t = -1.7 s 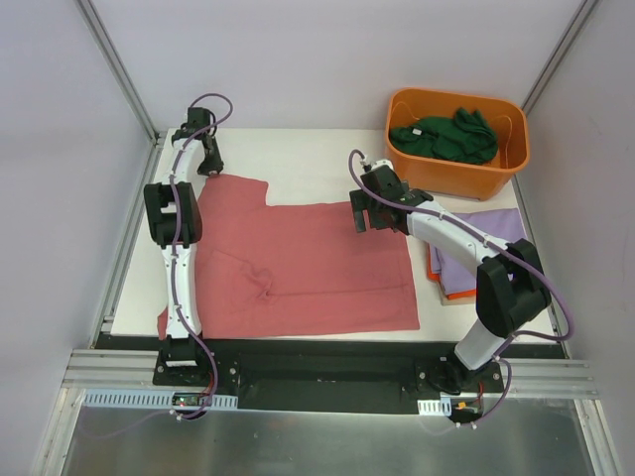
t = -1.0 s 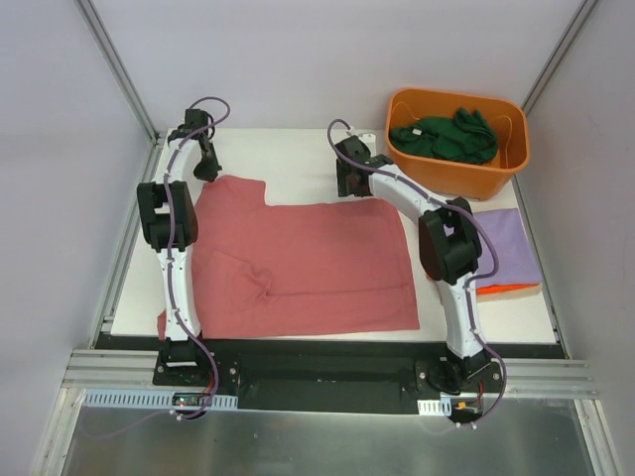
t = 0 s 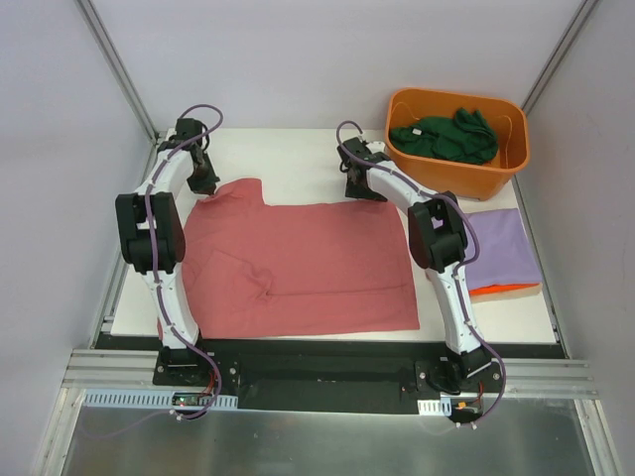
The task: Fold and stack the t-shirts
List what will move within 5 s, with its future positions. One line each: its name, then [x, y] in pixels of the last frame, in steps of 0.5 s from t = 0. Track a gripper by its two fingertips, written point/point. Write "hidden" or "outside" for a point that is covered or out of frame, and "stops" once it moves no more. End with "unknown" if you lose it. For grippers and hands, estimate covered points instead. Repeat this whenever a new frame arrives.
pink t-shirt: [292, 266] [292, 266] [292, 266] [293, 270] [295, 277] [294, 282] [293, 287] [293, 291] stops
robot's left gripper: [213, 191]/[213, 191] [212, 190]/[212, 190] [211, 187]/[211, 187] [212, 198]/[212, 198] [206, 228]/[206, 228] [190, 253]/[190, 253] [187, 274]/[187, 274] [182, 285]/[182, 285] [176, 279]/[176, 279] [165, 306]/[172, 293] [180, 288]/[199, 255]
robot's right gripper: [361, 196]/[383, 199] [366, 199]/[378, 201] [373, 202]/[378, 203] [376, 204]/[376, 204] [377, 211]/[377, 211] [383, 224]/[383, 224] [384, 239]/[384, 239] [387, 258]/[387, 258] [390, 257]/[391, 257] [387, 283]/[405, 280] [374, 267]/[409, 263]

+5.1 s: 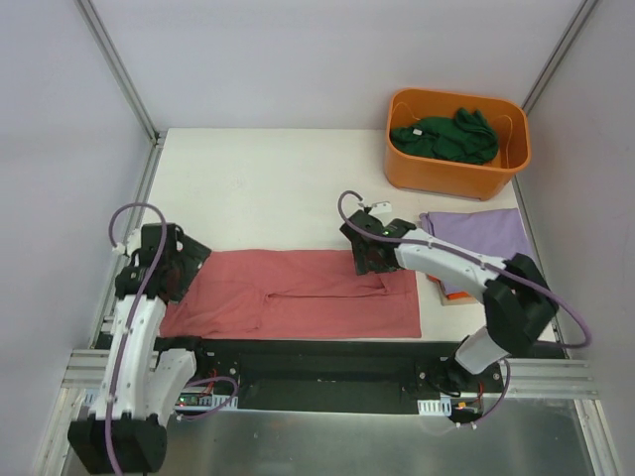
pink t-shirt: [293, 295] [293, 295] [293, 295] [296, 286] [303, 255] [309, 240] stops
robot's left gripper: [186, 286]/[206, 254] [196, 296]/[216, 268] [191, 295]/[212, 268] [197, 275]/[219, 251] [240, 184]/[255, 159] [310, 149]/[319, 126] [297, 134]/[314, 114] [248, 170]/[274, 155] [249, 294]/[273, 278] [256, 333]/[274, 321] [269, 331]/[270, 330]
robot's right gripper: [371, 267]/[405, 262] [410, 281]/[444, 280] [385, 266]/[419, 268] [344, 277]/[373, 276] [321, 292]/[348, 289] [297, 302]/[321, 298] [303, 280]/[329, 272] [343, 286]/[370, 275] [346, 320]/[376, 308] [344, 318]/[368, 313] [355, 322]/[367, 320]

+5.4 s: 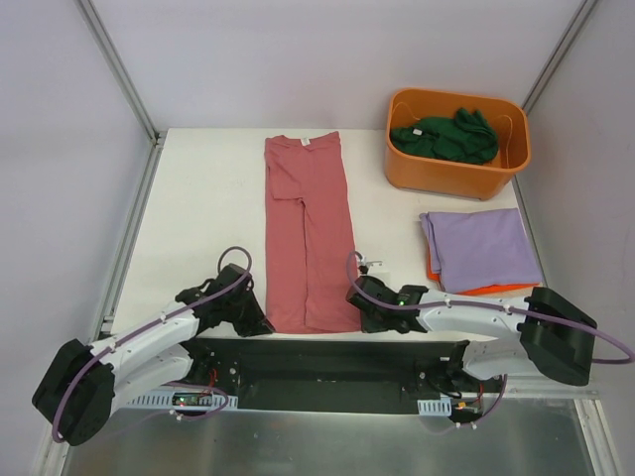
pink t-shirt: [311, 236] [307, 236] [305, 221] [303, 207] [304, 201] stops
robot's left gripper: [270, 329]/[270, 329] [268, 335]/[268, 335] [268, 290]/[268, 290] [262, 229]/[262, 229] [268, 208]/[269, 208] [262, 212]/[271, 206] [243, 225]/[271, 209] [238, 269]/[265, 252] [237, 269]/[264, 252] [238, 268]/[265, 251] [246, 263]/[267, 248]
robot's right gripper: [364, 325]/[365, 325] [356, 334]/[356, 334] [349, 293]/[349, 293] [341, 226]/[341, 226] [345, 204]/[345, 204] [344, 203]/[347, 202] [340, 215]/[368, 212] [307, 219]/[329, 217] [311, 192]/[336, 186] [330, 217]/[353, 196] [326, 275]/[334, 248]

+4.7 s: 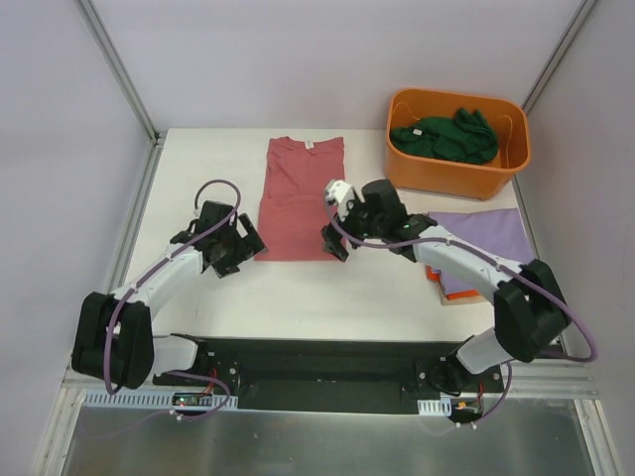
pink t-shirt: [304, 200] [304, 200] [305, 201] [305, 201] [301, 206] [301, 206] [301, 206] [302, 214] [293, 258] [288, 274] [285, 280]
robot's left gripper: [240, 266]/[266, 249] [247, 265]/[267, 251] [254, 260]/[265, 252] [267, 257]/[267, 256] [259, 261]/[259, 261] [259, 262]/[259, 262] [257, 262]/[257, 262] [250, 261]/[250, 261] [220, 267]/[220, 267] [203, 270]/[204, 269] [232, 240]/[232, 240]
robot's right gripper: [323, 248]/[339, 221] [326, 273]/[334, 249] [334, 272]/[341, 252] [334, 271]/[342, 251] [341, 273]/[347, 256] [337, 272]/[342, 253] [338, 270]/[341, 259] [334, 276]/[334, 276] [300, 326]/[300, 326] [287, 342]/[287, 342] [322, 293]/[322, 292]

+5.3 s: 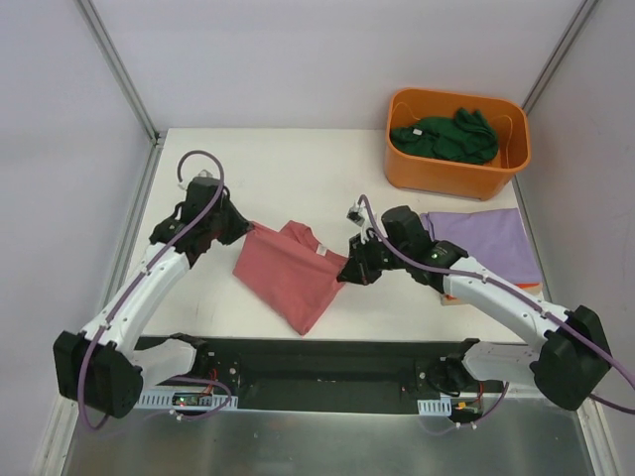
pink t-shirt: [292, 276] [297, 270] [299, 268] [299, 268] [310, 267] [310, 281] [310, 283] [320, 281] [333, 278] [347, 276] [405, 255]
robot's left gripper: [250, 224]/[250, 224] [272, 214]/[272, 214] [262, 211]/[291, 198] [286, 214]/[315, 205] [283, 229]/[310, 218] [256, 253]/[286, 240] [226, 267]/[257, 251] [224, 277]/[255, 261] [223, 277]/[254, 262] [217, 277]/[248, 261] [211, 278]/[242, 261]
robot's right gripper: [338, 278]/[338, 278] [352, 267]/[352, 267] [351, 258]/[378, 253] [321, 267]/[345, 257] [334, 251]/[359, 247] [355, 233]/[383, 226] [348, 268]/[377, 262] [333, 276]/[364, 269] [330, 276]/[340, 275] [367, 268]/[368, 268] [434, 237]/[435, 237]

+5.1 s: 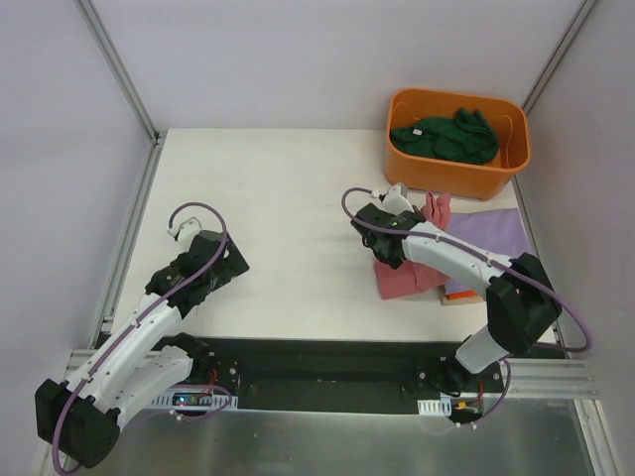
pink t-shirt: [414, 252] [435, 241] [451, 233] [464, 234] [476, 236] [483, 240] [490, 240] stops
robot's right gripper: [440, 234]/[441, 233] [463, 220]/[463, 220] [474, 204]/[475, 204] [495, 210]/[496, 210] [519, 218]/[519, 218] [499, 220]/[537, 217] [435, 260]/[467, 257] [442, 269]/[456, 268] [458, 270]/[458, 270] [459, 280]/[461, 280] [433, 284]/[464, 282]

